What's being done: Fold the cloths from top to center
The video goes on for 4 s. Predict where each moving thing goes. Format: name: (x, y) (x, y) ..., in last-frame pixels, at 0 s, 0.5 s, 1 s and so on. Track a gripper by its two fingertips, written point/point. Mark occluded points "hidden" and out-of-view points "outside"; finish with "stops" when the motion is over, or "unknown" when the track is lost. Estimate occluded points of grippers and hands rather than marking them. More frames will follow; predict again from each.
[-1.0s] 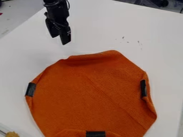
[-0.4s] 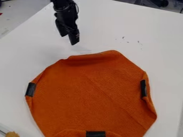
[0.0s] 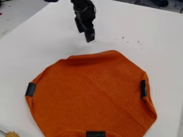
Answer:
orange cloth with black tabs: (91, 97) (91, 97) (91, 97) (91, 97) (91, 97) (91, 96) (90, 93) (90, 95) (90, 100)
black robot gripper: (90, 41)/(82, 32) (95, 42)/(87, 33) (92, 46)/(83, 35) (93, 52)/(83, 42) (91, 59)/(81, 50) (90, 56)/(84, 51) (88, 45)/(84, 43) (89, 57)/(84, 54) (90, 83)/(85, 80)

